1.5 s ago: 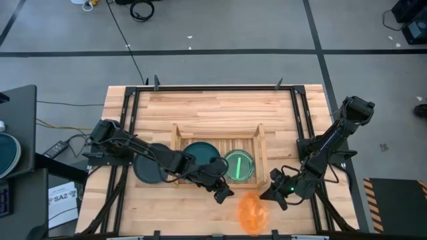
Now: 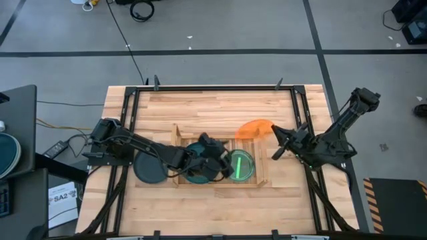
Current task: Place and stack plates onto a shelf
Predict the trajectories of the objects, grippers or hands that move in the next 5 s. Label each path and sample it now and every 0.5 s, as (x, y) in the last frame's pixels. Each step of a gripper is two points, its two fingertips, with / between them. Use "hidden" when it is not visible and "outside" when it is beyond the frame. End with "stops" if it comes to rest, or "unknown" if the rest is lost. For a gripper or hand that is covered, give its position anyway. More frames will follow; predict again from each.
translucent orange plate: (255, 130) (253, 126) (252, 122) (251, 120) (251, 120) (250, 119) (249, 118) (250, 120) (251, 124) (254, 133) (253, 149)
robot's left gripper: (229, 142)/(235, 151) (227, 125)/(235, 132) (226, 113)/(234, 118) (230, 115)/(234, 118) (232, 117)/(232, 117) (232, 116)/(232, 116) (232, 117)/(232, 117) (232, 117)/(232, 117) (232, 118)/(233, 118) (235, 124)/(236, 125) (239, 138)/(239, 138)
robot's right gripper: (272, 126)/(273, 125) (270, 119)/(270, 119) (269, 119)/(269, 118) (269, 119)/(269, 119) (269, 119)/(269, 118) (266, 121)/(267, 120) (265, 122)/(267, 121) (258, 129)/(265, 122) (265, 132)/(271, 122) (273, 133)/(278, 123) (273, 134)/(278, 124)

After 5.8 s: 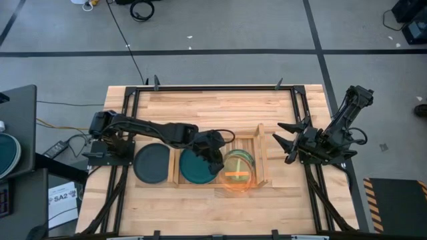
translucent orange plate: (237, 174) (240, 167) stops
robot's left gripper: (222, 162)/(223, 162) (226, 157)/(226, 157) (226, 155)/(226, 156) (228, 156)/(228, 156) (228, 155)/(229, 156) (227, 154)/(230, 158) (226, 150)/(229, 155) (224, 139)/(227, 144) (189, 121)/(191, 127) (156, 116)/(160, 122) (148, 129)/(150, 135)

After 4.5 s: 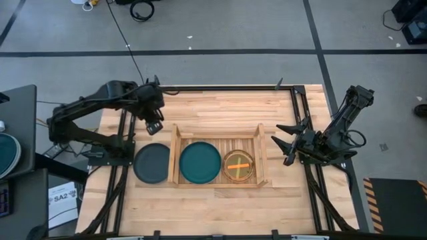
dark gray plate: (153, 163) (153, 163) (153, 163) (153, 163) (153, 163) (153, 163) (154, 161) (154, 156) (155, 152) (158, 129) (168, 104)
robot's left gripper: (156, 116)/(160, 122) (148, 129)/(150, 135) (151, 136)/(154, 141) (157, 137)/(159, 142) (155, 141)/(157, 146) (154, 141)/(156, 146) (155, 143)/(155, 144) (155, 144)/(155, 144) (147, 137)/(147, 138) (146, 113)/(147, 114) (150, 92)/(150, 92)

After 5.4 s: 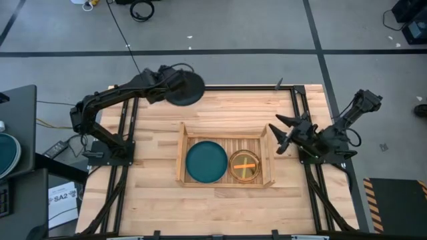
dark gray plate: (184, 89) (197, 93) (210, 98) (223, 103) (223, 103) (225, 103) (227, 102) (228, 101) (227, 100) (225, 99) (219, 110)
robot's left gripper: (164, 81)/(165, 81) (190, 76)/(190, 76) (200, 87)/(200, 87) (202, 92)/(202, 92) (202, 92)/(203, 92) (203, 91)/(203, 92) (204, 93)/(206, 94) (205, 94)/(207, 96) (204, 93)/(208, 98) (203, 101)/(206, 106) (175, 110)/(177, 117)
robot's right gripper: (269, 124)/(276, 115) (268, 112)/(276, 105) (255, 119)/(261, 110) (245, 118)/(252, 110) (240, 114)/(247, 107) (241, 107)/(245, 103) (244, 104)/(245, 103) (245, 102)/(246, 102) (251, 94)/(251, 94) (248, 93)/(249, 92) (236, 101)/(237, 100)

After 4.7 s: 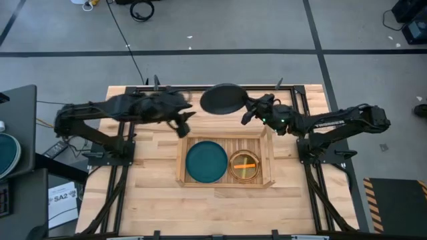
dark gray plate: (224, 99) (216, 118) (209, 141) (207, 153) (206, 161) stops
robot's left gripper: (194, 106)/(197, 112) (164, 116)/(166, 123) (158, 129)/(159, 136) (159, 132)/(161, 138) (160, 132)/(161, 138) (160, 132)/(161, 138) (160, 132)/(161, 138) (160, 132)/(161, 138) (160, 132)/(161, 138) (161, 126)/(162, 133) (156, 104)/(159, 111)
robot's right gripper: (243, 96)/(244, 95) (233, 106)/(234, 105) (224, 131)/(225, 131) (220, 148)/(221, 147) (220, 151)/(220, 150) (219, 151)/(221, 150) (218, 152)/(221, 148) (217, 149)/(220, 143) (218, 146)/(220, 139) (218, 132)/(219, 126) (237, 124)/(236, 122)

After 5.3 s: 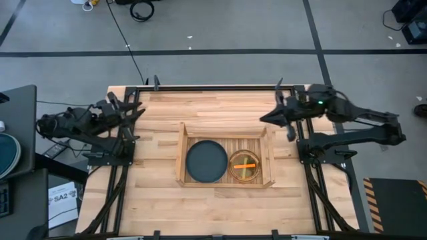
robot's left gripper: (143, 103)/(146, 109) (143, 112)/(145, 118) (155, 125)/(156, 132) (163, 126)/(164, 132) (164, 124)/(165, 130) stops
robot's right gripper: (259, 120)/(259, 120) (279, 123)/(279, 122) (289, 126)/(288, 126) (292, 127)/(291, 126) (291, 129)/(290, 128) (281, 127)/(281, 126) (270, 127)/(270, 127) (266, 130)/(266, 130) (264, 132)/(264, 132) (266, 130)/(266, 130) (266, 129)/(266, 129)

